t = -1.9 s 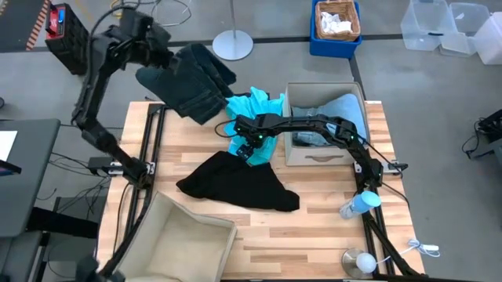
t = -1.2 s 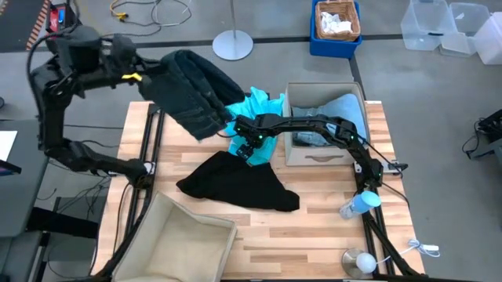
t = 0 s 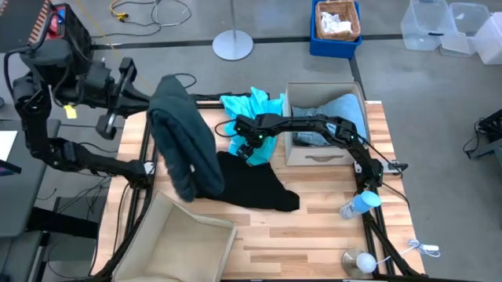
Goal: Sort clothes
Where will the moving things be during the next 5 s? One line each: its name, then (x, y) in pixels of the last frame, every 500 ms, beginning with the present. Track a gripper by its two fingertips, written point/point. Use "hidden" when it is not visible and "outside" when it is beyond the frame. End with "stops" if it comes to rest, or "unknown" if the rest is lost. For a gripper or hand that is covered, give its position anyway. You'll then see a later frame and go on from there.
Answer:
dark denim jeans: (183, 139) (169, 163) (141, 208) (171, 225) (180, 232) (167, 235) (156, 240) (163, 241) (184, 230) (199, 212) (192, 213)
beige fabric bin: (177, 245) (177, 245) (177, 245) (177, 245) (177, 245) (174, 245) (168, 246) (170, 244) (178, 241) (183, 235) (181, 230)
robot's left gripper: (156, 102)/(156, 102) (144, 126)/(144, 127) (129, 163)/(129, 164) (168, 205)/(168, 205) (159, 229)/(159, 229) (129, 235)/(129, 235) (122, 239)/(122, 239) (152, 233)/(152, 233) (175, 221)/(175, 221) (185, 187)/(185, 187) (184, 205)/(184, 205)

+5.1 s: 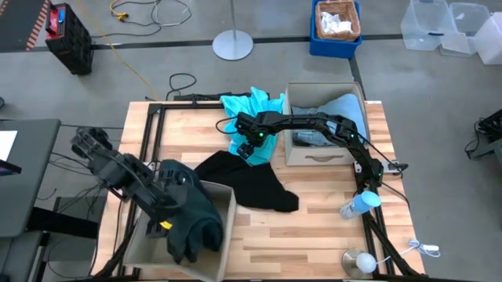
dark denim jeans: (191, 215) (186, 220) (185, 220) (186, 221) (187, 224) (189, 228) stops
turquoise shorts: (254, 125) (254, 125) (254, 125) (254, 125) (254, 125) (254, 125) (254, 125) (254, 124) (254, 123) (259, 120) (278, 95)
robot's left gripper: (181, 210)/(181, 210) (176, 229)/(176, 230) (175, 227)/(175, 235) (185, 208)/(185, 222) (179, 208)/(179, 209) (183, 229)/(183, 229) (189, 235)/(189, 236) (184, 218)/(184, 222) (184, 150)/(184, 154) (204, 132)/(206, 136) (223, 122)/(226, 126)
robot's right gripper: (247, 152)/(254, 144) (247, 152)/(254, 144) (247, 152)/(254, 144) (245, 152)/(253, 143) (245, 151)/(253, 143) (246, 152)/(253, 143) (246, 152)/(253, 144) (250, 148)/(251, 147) (247, 137)/(247, 137) (253, 103)/(253, 103) (295, 56)/(295, 56)

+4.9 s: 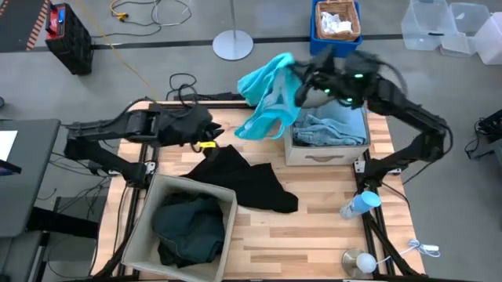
turquoise shorts: (271, 97) (302, 89) (310, 89) (304, 107) (304, 113) (304, 116) stops
robot's left gripper: (221, 124)/(223, 128) (235, 126)/(237, 130) (245, 135)/(247, 138) (245, 134)/(247, 137) (245, 133)/(247, 136) (246, 136)/(248, 139) stops
robot's right gripper: (283, 66)/(283, 66) (338, 32)/(338, 32) (360, 30)/(360, 30) (340, 64)/(340, 64) (315, 110)/(315, 110) (310, 133)/(310, 133) (313, 135)/(313, 135) (324, 130)/(324, 130) (321, 125)/(326, 123) (301, 111)/(311, 105) (284, 111)/(294, 107)

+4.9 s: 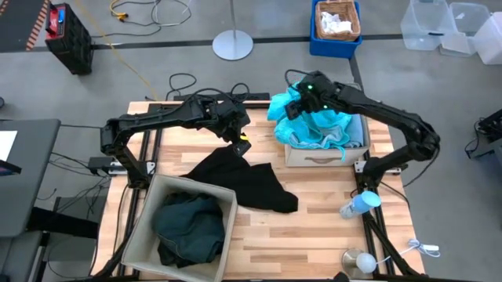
turquoise shorts: (306, 117) (306, 119) (317, 114) (318, 118) (315, 122) (311, 125) stops
robot's left gripper: (247, 139)/(248, 142) (247, 139)/(248, 142) (247, 139)/(248, 142) (247, 139)/(249, 141) (247, 139)/(249, 142) (247, 139)/(248, 142) (247, 139)/(249, 142) (249, 140)/(251, 143) (256, 156)/(260, 161) (251, 171)/(255, 179) (244, 178)/(248, 186)
robot's right gripper: (284, 108)/(294, 103) (285, 114)/(288, 112) (311, 98)/(311, 98) (333, 113)/(333, 113) (314, 130)/(314, 130) (307, 136)/(307, 136) (304, 131)/(310, 128) (313, 116)/(322, 111) (310, 111)/(317, 106) stops

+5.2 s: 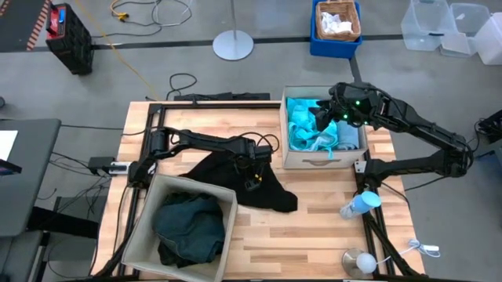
black garment: (240, 183) (244, 167) (233, 140) (193, 171) (176, 212) (180, 215) (183, 215) (185, 214) stops
robot's left gripper: (244, 177)/(246, 183) (248, 162)/(248, 162) (231, 118)/(231, 118) (155, 152)/(154, 152) (166, 195)/(166, 195) (175, 215)/(175, 216) (190, 234)/(190, 234) (198, 222)/(198, 222) (204, 219)/(204, 222) (206, 210)/(204, 218) (199, 162)/(197, 170)
robot's right gripper: (307, 109)/(315, 104) (307, 108)/(315, 102) (308, 107)/(316, 101) (308, 107)/(316, 101) (308, 107)/(316, 101) (308, 107)/(316, 101) (308, 107)/(316, 101) (308, 107)/(316, 101) (308, 107)/(316, 102) (308, 107)/(316, 102) (300, 117)/(305, 109)

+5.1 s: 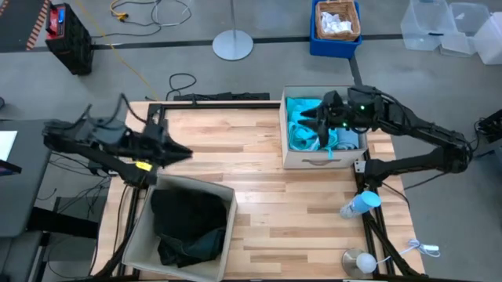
robot's left gripper: (193, 153)/(192, 157) (180, 144)/(180, 144) (179, 154)/(179, 154) (176, 156)/(176, 156) (177, 155)/(177, 155) (186, 164)/(186, 164) (189, 166)/(189, 166) (193, 169)/(193, 169) (194, 164)/(194, 164) stops
robot's right gripper: (298, 122)/(300, 114) (296, 145)/(295, 145) (317, 156)/(317, 156) (314, 172)/(314, 172) (310, 182)/(310, 182) (312, 179)/(312, 179) (317, 179)/(317, 179) stops

